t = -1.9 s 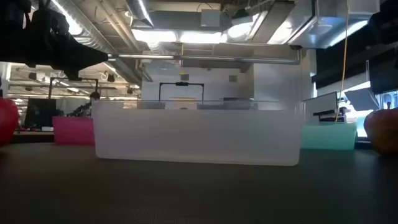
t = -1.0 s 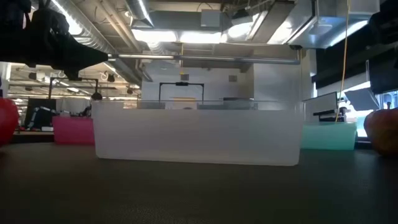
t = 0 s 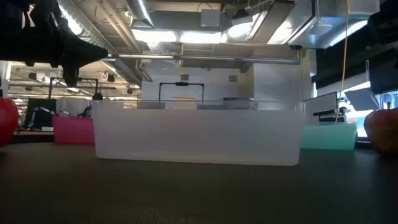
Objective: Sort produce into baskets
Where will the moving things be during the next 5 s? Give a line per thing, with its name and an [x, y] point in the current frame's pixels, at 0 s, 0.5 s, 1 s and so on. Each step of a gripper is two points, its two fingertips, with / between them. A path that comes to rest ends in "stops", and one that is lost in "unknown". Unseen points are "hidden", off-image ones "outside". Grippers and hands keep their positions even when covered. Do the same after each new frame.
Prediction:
left gripper: [108, 52]/[108, 55] [108, 54]/[108, 58] [108, 56]/[108, 59] [108, 57]/[108, 61] [109, 65]/[109, 68] [111, 72]/[111, 75] [111, 83]/[111, 86] [115, 51]/[115, 54] outside outside outside
right gripper: [368, 21]/[371, 26] [335, 40]/[336, 44] [318, 50]/[319, 53] [314, 54]/[315, 57] [312, 57]/[313, 60] [309, 60]/[310, 63] stops

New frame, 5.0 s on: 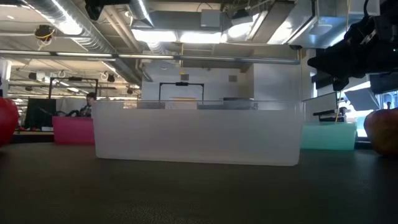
red bell pepper: [2, 122] [2, 122] [2, 122] [2, 122] [2, 122] [2, 122] [2, 119] [6, 102] [39, 93] [80, 87] [113, 84]
left gripper: outside [103, 35]/[104, 34] [68, 56]/[70, 55] [16, 83]/[17, 81] [0, 93]/[0, 91] [0, 96]/[0, 93] [0, 93]/[0, 91] [2, 78]/[6, 76] [33, 73]/[38, 71] [71, 71]/[76, 69] [103, 73]/[110, 70]

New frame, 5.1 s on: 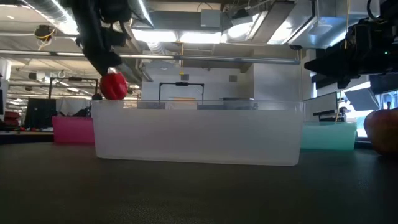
red bell pepper: [114, 86] [104, 112] hidden hidden hidden hidden hidden hidden hidden hidden hidden
left gripper: [104, 76]/[114, 72] [98, 106]/[107, 103] [93, 123]/[102, 121] [92, 125]/[104, 122] [94, 120]/[109, 117] [103, 100]/[114, 99] [119, 77]/[126, 76] [143, 77]/[150, 73] [173, 88]/[181, 83] [188, 107]/[196, 102] [189, 124]/[198, 118]
right gripper: [304, 64]/[305, 67] [304, 64]/[305, 67] [304, 64]/[305, 67] [304, 64]/[305, 67] [304, 64]/[305, 67] [304, 62]/[305, 65] [305, 59]/[305, 62] [306, 55]/[305, 59] [308, 45]/[306, 52] [307, 45]/[305, 53] [305, 52]/[305, 59]

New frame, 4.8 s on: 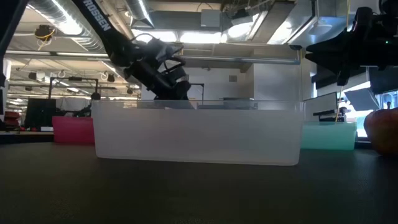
red bell pepper: hidden hidden hidden hidden [187, 111] [166, 87] hidden hidden hidden hidden hidden
left gripper: [188, 121]/[197, 114] [190, 130]/[198, 124] [192, 132]/[198, 128] [192, 131]/[195, 129] [192, 106]/[194, 104] [171, 77]/[174, 75] [155, 86]/[158, 84] [142, 105]/[145, 102] [128, 123]/[131, 121] [125, 126]/[134, 121] [125, 126]/[137, 120]
right gripper: [306, 49]/[305, 56] [305, 57]/[305, 63] [305, 57]/[305, 63] [305, 57]/[305, 63] [305, 57]/[305, 63] [305, 57]/[305, 63] [305, 57]/[305, 64] [305, 57]/[305, 64] [305, 58]/[305, 65] [304, 63]/[305, 69] [304, 63]/[305, 70]

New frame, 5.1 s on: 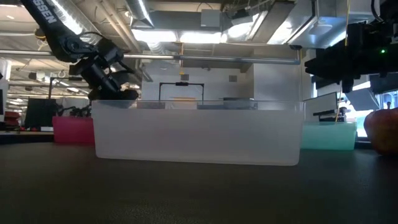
left gripper: [125, 126]/[137, 119] [135, 91]/[144, 88] [147, 85]/[156, 79] [161, 85]/[170, 77] [177, 94]/[188, 87] [194, 104]/[205, 98] [200, 120]/[213, 114] [202, 131]/[214, 125] [202, 130]/[211, 125] [201, 103]/[206, 100] [197, 68]/[198, 65]
right gripper: [304, 63]/[305, 70] [304, 63]/[305, 70] [304, 63]/[306, 71] [304, 64]/[306, 72] [304, 65]/[308, 75] [303, 66]/[309, 78] [303, 66]/[309, 79] [303, 66]/[309, 79] [303, 66]/[309, 79] [303, 64]/[307, 77] [302, 60]/[305, 75]

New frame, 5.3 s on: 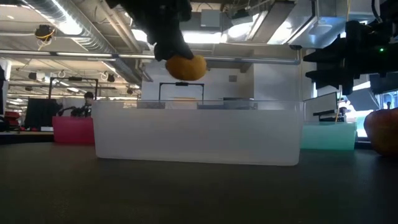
orange citrus fruit: [186, 67] [166, 102] [162, 133] [163, 134] [165, 136] stops
left gripper: [190, 59]/[192, 57] [169, 96]/[170, 92] [164, 127]/[165, 122] [166, 113]/[169, 108] [169, 98]/[172, 94] [171, 89]/[173, 86] stops
right gripper: [302, 58]/[305, 75] [302, 59]/[305, 75] [302, 58]/[304, 74] [306, 46]/[304, 65] [310, 35]/[304, 57] [314, 24]/[306, 47] [320, 21]/[325, 46] [335, 30]/[367, 63] [384, 70]/[397, 82] [397, 93]/[397, 99] [397, 106]/[397, 111]

